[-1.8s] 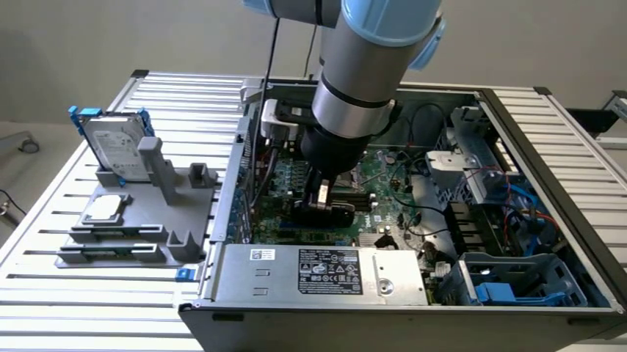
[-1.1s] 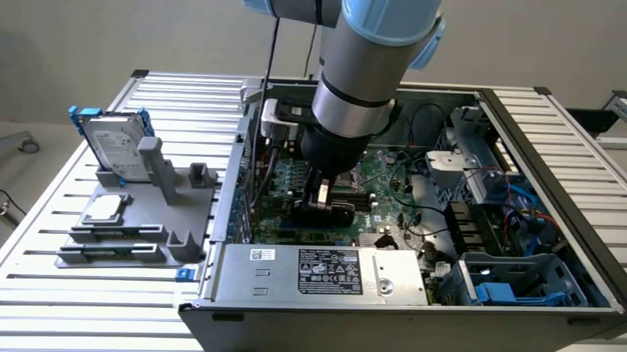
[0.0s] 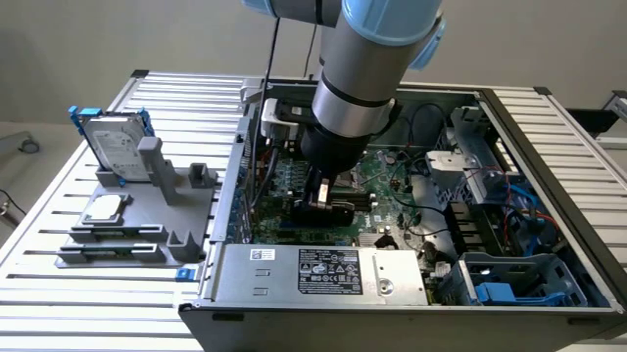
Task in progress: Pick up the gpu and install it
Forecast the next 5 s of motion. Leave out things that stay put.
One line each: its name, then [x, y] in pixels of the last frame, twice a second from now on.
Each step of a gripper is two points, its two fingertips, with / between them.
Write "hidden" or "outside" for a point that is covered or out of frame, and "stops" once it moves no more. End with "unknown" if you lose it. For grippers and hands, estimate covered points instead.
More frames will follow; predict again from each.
gripper: [306, 204]/[306, 212] [306, 204]/[306, 213] [306, 205]/[306, 214] [306, 206]/[306, 215] [306, 207]/[306, 216] [306, 204]/[306, 213] [306, 196]/[306, 214] [307, 188]/[306, 208] [307, 181]/[307, 200] [307, 184]/[307, 194] [307, 189]/[307, 189]

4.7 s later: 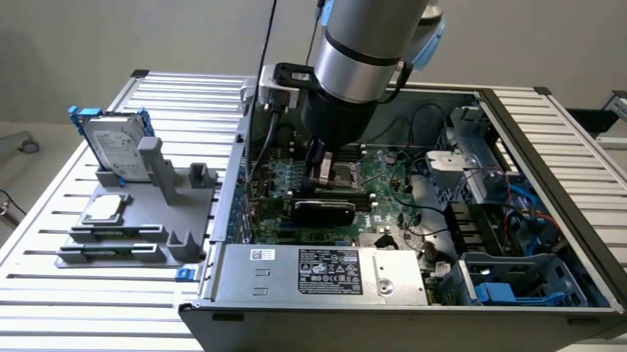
gripper: [307, 187]/[307, 192] [307, 189]/[307, 190] [307, 191]/[307, 191] [311, 194]/[311, 195] [306, 193]/[306, 194] [305, 193]/[305, 194] [303, 189]/[303, 198] [304, 189]/[304, 201] [304, 191]/[304, 206] [304, 194]/[303, 209] [303, 198]/[303, 213]

